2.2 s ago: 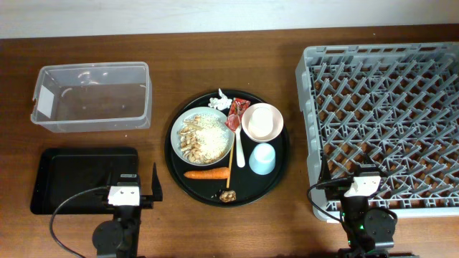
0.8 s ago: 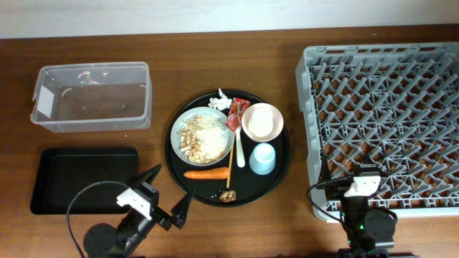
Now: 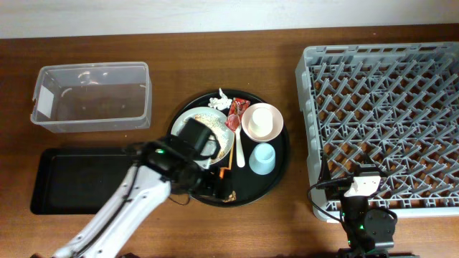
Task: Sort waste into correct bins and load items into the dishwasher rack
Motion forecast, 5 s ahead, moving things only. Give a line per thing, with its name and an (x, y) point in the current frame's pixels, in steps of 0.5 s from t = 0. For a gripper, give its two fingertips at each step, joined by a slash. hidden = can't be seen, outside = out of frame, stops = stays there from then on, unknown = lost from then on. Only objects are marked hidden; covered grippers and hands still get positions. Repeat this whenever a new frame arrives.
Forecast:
brown food scrap: (227, 196) hidden hidden hidden (199, 186) (134, 170) hidden hidden (100, 162) stops
robot's left gripper: (196, 187)/(231, 190) (206, 192)/(241, 190) (216, 195)/(238, 193) (220, 196)/(233, 195) (212, 192)/(225, 191) (90, 173)/(101, 160) (92, 185)/(112, 160) (201, 162)/(227, 168) (207, 168)/(226, 186) (205, 169)/(223, 188) (203, 175)/(220, 193)

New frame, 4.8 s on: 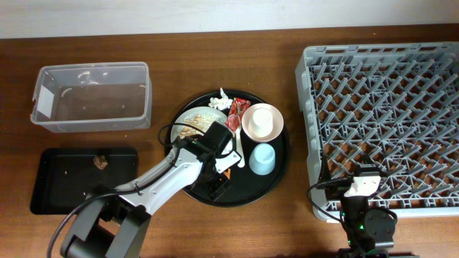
orange carrot: (209, 176) (210, 180) (212, 183) (216, 184) (150, 187) (94, 188) stops
red wrapper: (237, 114) (236, 114) (232, 114) (229, 115) stops
crumpled white tissue: (220, 102) (219, 102) (214, 103) (210, 105) stops
pink bowl: (263, 122) (262, 122) (259, 119) (256, 118) stops
small white cup: (262, 120) (261, 120) (258, 118) (255, 116) stops
light blue cup: (263, 158) (263, 158) (263, 155) (264, 152) stops
robot's left gripper: (203, 173)/(221, 192) (205, 179)/(220, 195) (206, 180)/(215, 190) (209, 184)/(213, 189) (144, 152)/(150, 151) (92, 194)/(98, 181) (106, 156)/(124, 139) (210, 150)/(227, 157) (216, 159)/(228, 167) (218, 162)/(225, 168) (222, 164)/(223, 164)

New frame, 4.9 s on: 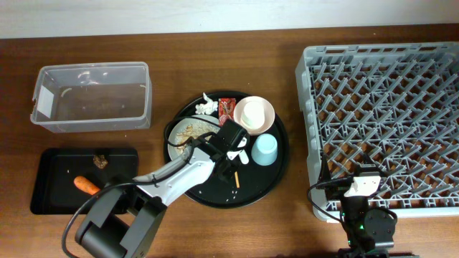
pale grey plate: (199, 144) (199, 145) (199, 143) (185, 137) (135, 142) (106, 159) (101, 157) (95, 156) (91, 156) (87, 161) (78, 161)
rice and peanut shell leftovers: (200, 146) (199, 148) (199, 145) (183, 139) (133, 146) (111, 169) (107, 177) (105, 182) stops
robot's left gripper: (222, 163)/(223, 164) (222, 162)/(222, 162) (225, 165)/(225, 165) (216, 157)/(216, 157) (162, 149)/(162, 149) (138, 148)/(138, 148) (129, 147)/(129, 147) (111, 144)/(111, 144) (92, 148)/(92, 148) (82, 146)/(82, 146) (61, 160)/(61, 160)

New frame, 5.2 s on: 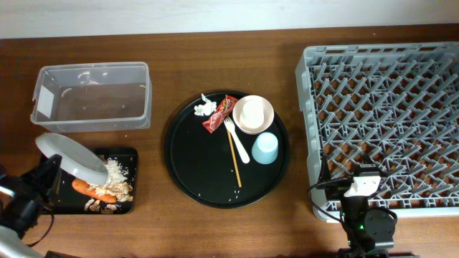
pale grey plate: (72, 158) (81, 143) (152, 134) (195, 153) (204, 158) stops
red wrapper: (220, 114) (220, 114) (220, 114) (220, 114) (220, 114) (221, 114) (221, 114) (220, 114) (218, 116) (208, 109) (162, 68)
robot's left gripper: (59, 157)/(59, 157) (65, 153)/(65, 153) (190, 139)/(190, 139) (235, 163)/(235, 163) (224, 162)/(231, 164) (224, 153)/(232, 155) (205, 84)/(226, 92) (212, 107)/(230, 116) (217, 113)/(230, 120) (227, 112)/(227, 112) (166, 68)/(166, 68)

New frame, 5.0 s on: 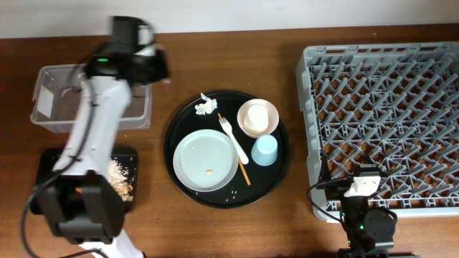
red wrapper: (162, 68) (98, 113) (98, 113) (98, 113) (98, 113) (98, 113) (99, 113) hidden (100, 113) stops
crumpled white tissue: (206, 105) (206, 105) hidden hidden hidden hidden (84, 113) (80, 117) stops
robot's left gripper: (166, 68)/(166, 68) (87, 92)/(107, 64) (219, 84)/(253, 95) (201, 101)/(224, 104) (203, 106)/(223, 109) (212, 99)/(213, 99) (101, 81)/(114, 74) (108, 92)/(139, 75) (209, 146)/(243, 150) (218, 175)/(237, 180) (218, 180)/(233, 185)

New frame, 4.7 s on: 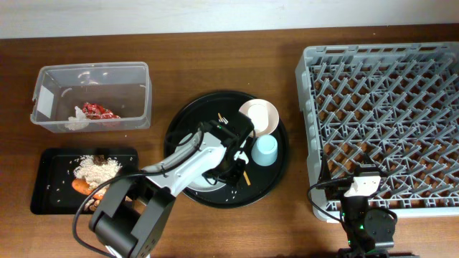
pale grey plate: (206, 160) (203, 159) (197, 155) (191, 150) (119, 148) (102, 142) (98, 141) (110, 137) (167, 150) (182, 152) (196, 156)
round black tray: (227, 149) (227, 149) (220, 151) (214, 153) stops
pink bowl: (258, 118) (258, 118) (247, 116) (237, 115) stops
small white cup: (257, 117) (257, 117) (246, 115) (235, 113) stops
light blue cup: (265, 150) (265, 150) (259, 146) (252, 143) stops
white plastic fork: (234, 140) (234, 140) (226, 142) (219, 144) stops
wooden chopstick: (235, 149) (235, 149) (227, 151) (219, 153) stops
robot's left gripper: (218, 177)/(236, 183) (220, 180)/(228, 183) (224, 178)/(224, 178) (220, 157)/(220, 157) (143, 135)/(143, 135) (97, 134)/(97, 134) (87, 137)/(87, 137) (113, 133)/(113, 133) (204, 152)/(204, 152) (212, 149)/(212, 149) (217, 152)/(224, 153)

